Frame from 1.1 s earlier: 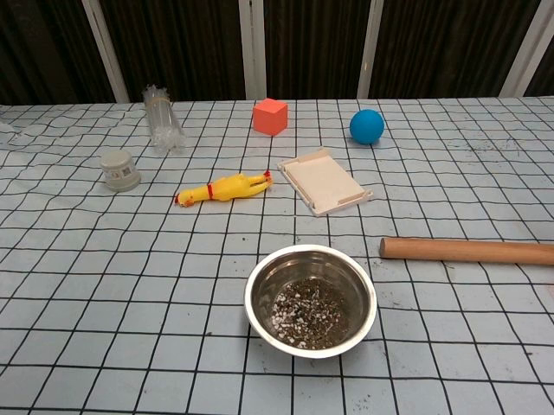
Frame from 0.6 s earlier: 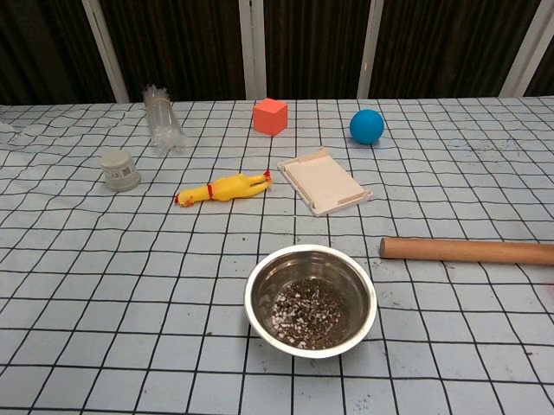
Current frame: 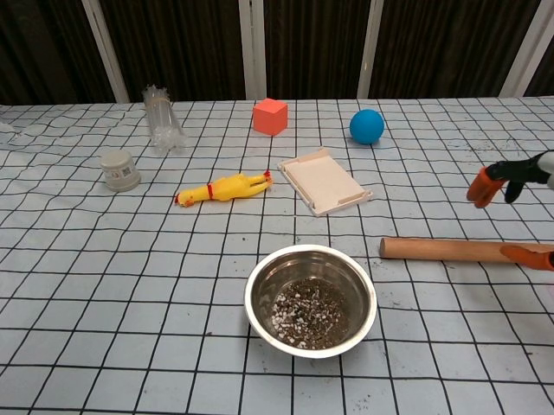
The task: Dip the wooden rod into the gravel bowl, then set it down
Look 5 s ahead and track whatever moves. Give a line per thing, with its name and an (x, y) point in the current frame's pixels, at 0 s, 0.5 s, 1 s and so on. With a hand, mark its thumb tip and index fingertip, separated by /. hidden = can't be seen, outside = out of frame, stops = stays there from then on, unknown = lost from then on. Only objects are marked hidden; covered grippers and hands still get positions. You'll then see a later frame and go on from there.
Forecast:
wooden rod: (471, 251) (471, 251) (471, 251) (471, 252) (472, 254) (472, 253) (467, 248) (459, 217) (442, 165) (408, 124) (350, 139)
five-fingered robot hand: (502, 251)/(471, 198) (429, 252)/(405, 209) (409, 259)/(393, 227) (408, 261)/(398, 236) (409, 265)/(399, 240) (407, 264)/(399, 239) (402, 254)/(394, 228) (400, 212)/(394, 181) (402, 130)/(401, 97) (399, 45)/(400, 16) (342, 51)/(350, 13)

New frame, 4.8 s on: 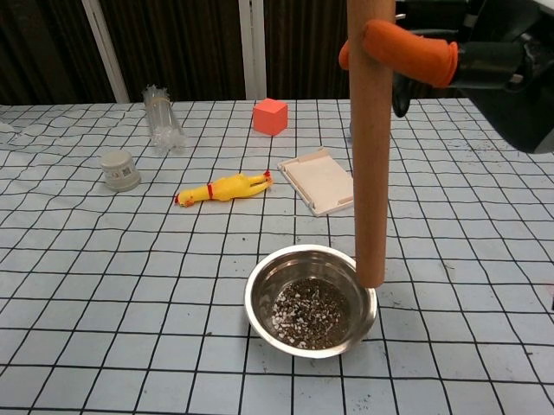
wooden rod: (370, 128) (319, 156) (304, 186) (301, 207) (304, 184) (316, 191) (319, 214) (319, 175) (422, 85) (526, 125) (497, 188)
five-fingered robot hand: (367, 33)/(370, 0) (304, 79)/(319, 33) (287, 121)/(303, 80) (281, 155)/(297, 107) (285, 129)/(301, 82) (299, 137)/(317, 88) (301, 167)/(318, 116) (302, 122)/(321, 69) (399, 22)/(411, 12) (484, 99)/(487, 71) (475, 205)/(439, 141)

